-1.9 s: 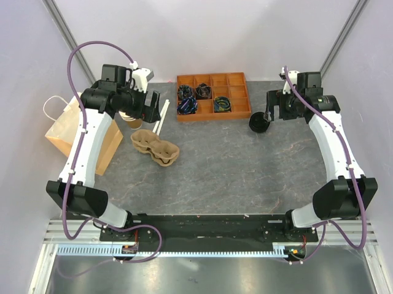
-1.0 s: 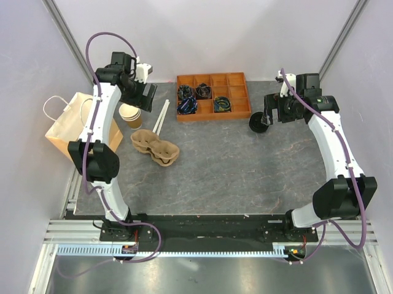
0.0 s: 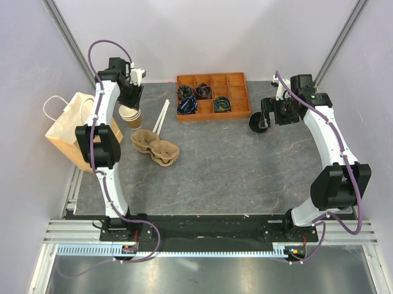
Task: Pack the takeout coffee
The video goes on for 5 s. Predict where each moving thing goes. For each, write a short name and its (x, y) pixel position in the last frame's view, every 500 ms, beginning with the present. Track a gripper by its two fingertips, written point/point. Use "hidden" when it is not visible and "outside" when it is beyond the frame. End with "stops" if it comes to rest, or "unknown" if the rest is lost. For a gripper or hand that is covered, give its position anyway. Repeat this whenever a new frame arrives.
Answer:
robot's left gripper: (133, 108)/(139, 109) (132, 107)/(137, 109) (134, 111)/(138, 112) (134, 112)/(138, 113) (136, 113)/(136, 113) (131, 109)/(131, 109) (131, 106)/(131, 106) (140, 108)/(140, 108) stops
robot's right gripper: (261, 126)/(279, 123) (261, 126)/(279, 123) (261, 126)/(279, 123) (261, 126)/(280, 123) (260, 127)/(279, 124) (260, 127)/(279, 124) (260, 127)/(278, 123) (245, 117)/(261, 115) (181, 106)/(193, 109) (161, 108)/(163, 110) (151, 105)/(151, 105)

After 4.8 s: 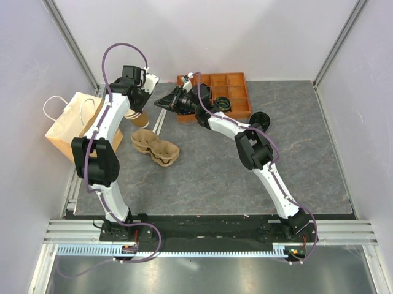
brown paper cup: (136, 116) (137, 116) (138, 117) (139, 117) (137, 116) (134, 104) (130, 94) hidden (211, 148) (217, 160) (217, 164)
robot's left gripper: (139, 109)/(139, 109) (139, 110)/(139, 110) (140, 110)/(140, 110) (141, 111)/(141, 111) (141, 110)/(141, 110) (136, 100)/(136, 100) (137, 87)/(137, 87) (181, 121)/(181, 121) (214, 160)/(214, 160) (221, 170)/(221, 170) (220, 167)/(220, 179)
robot's right gripper: (155, 104)/(155, 105) (146, 108)/(146, 108) (145, 108)/(145, 108) (144, 112)/(144, 112) (146, 116)/(146, 116) (146, 117)/(146, 117) (147, 111)/(153, 115) (200, 74)/(207, 80) (254, 103)/(267, 107) (259, 116)/(275, 116) (259, 117)/(275, 117)

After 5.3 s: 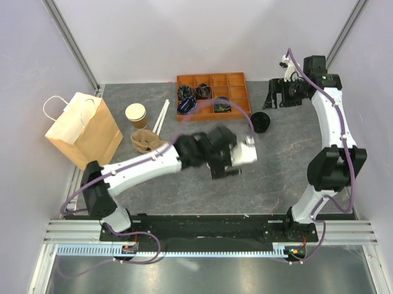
black cup lid: (259, 122) (259, 122) (259, 122) (259, 121) (256, 121) (256, 121) (256, 121) (255, 120) (253, 120) (252, 121) (251, 122)
stack of black lids: (259, 123) (259, 123) (259, 123) (258, 122) (256, 122) (256, 122) (256, 122) (255, 122) (253, 122) stops
robot's left gripper: (223, 150)/(227, 172) (197, 133)/(208, 149) (193, 146)/(203, 161) (191, 144)/(202, 158) (190, 142)/(201, 157) (191, 139)/(202, 154) (193, 140)/(204, 156) stops
robot's right gripper: (264, 108)/(280, 106) (269, 116)/(280, 113) (267, 119)/(275, 117) (266, 117)/(268, 117) (269, 115)/(269, 115) (264, 107)/(273, 104) (262, 113)/(269, 110) (259, 115)/(264, 113) (261, 116)/(261, 116) (261, 116)/(261, 116) (261, 110)/(265, 108)

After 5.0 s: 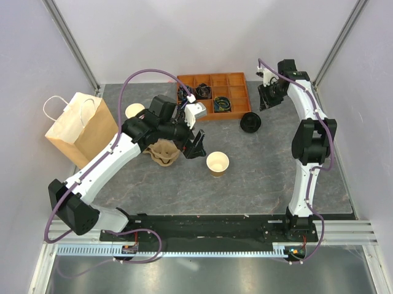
black cup lid: (251, 122) (251, 122) (251, 122) (251, 122) (251, 120) (248, 119) (241, 121) (225, 162) (220, 175) (221, 167) (212, 142)
robot's left gripper: (195, 139)/(206, 154) (196, 138)/(206, 153) (196, 138)/(207, 153) (196, 138)/(207, 153) (196, 138)/(207, 153) (198, 132)/(208, 148) (211, 122)/(210, 146) (221, 156)/(211, 175) (215, 165)/(212, 172) (214, 169)/(214, 173) (210, 151)/(211, 152)
robot's right gripper: (261, 110)/(265, 108) (257, 117)/(262, 115) (258, 117)/(262, 115) (257, 118)/(261, 117) (259, 118)/(259, 118) (259, 113)/(259, 113) (247, 118)/(247, 118) (223, 158)/(223, 158) (218, 169)/(218, 169) (223, 143)/(228, 135) (233, 132)/(241, 120)

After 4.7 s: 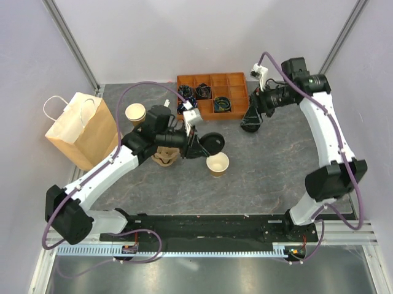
black cup lid: (212, 143) (212, 141) (212, 141) (212, 141) (213, 142) (215, 151) (217, 160) (217, 162) (219, 159) stops
robot's left gripper: (209, 152)/(210, 155) (211, 151)/(211, 151) (211, 150)/(212, 150) (211, 151)/(212, 150) (210, 151)/(211, 150) (182, 142)/(189, 146) (167, 124)/(178, 133) (169, 127)/(179, 135) stops
robot's right gripper: (241, 123)/(248, 114) (227, 127)/(234, 116) (218, 133)/(224, 122) (216, 134)/(220, 127) (217, 131)/(217, 131) (225, 140)/(225, 140) (221, 152)/(221, 152) (220, 153)/(220, 153) (221, 152)/(221, 152) stops

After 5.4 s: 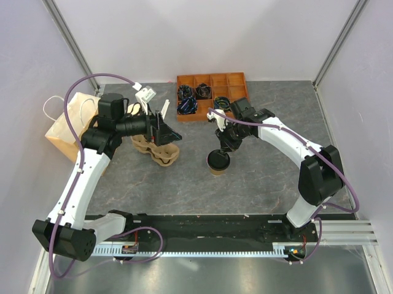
robot's left gripper: (171, 129)/(181, 137) (171, 130)/(181, 137) (178, 139)/(184, 143) (195, 155)/(197, 157) (211, 159)/(211, 159) (213, 167)/(213, 167) (211, 164)/(211, 164) (216, 170)/(216, 170) (210, 161)/(211, 163) (205, 152)/(206, 153) (206, 160)/(207, 161)
robot's right gripper: (222, 152)/(223, 151) (220, 150)/(226, 143) (217, 150)/(220, 148) (215, 162)/(216, 161) (216, 161)/(216, 161) (216, 161)/(217, 161) (215, 162)/(216, 161) (215, 161)/(215, 161) (213, 160)/(215, 159) (215, 162)/(217, 160) (218, 162)/(220, 160)

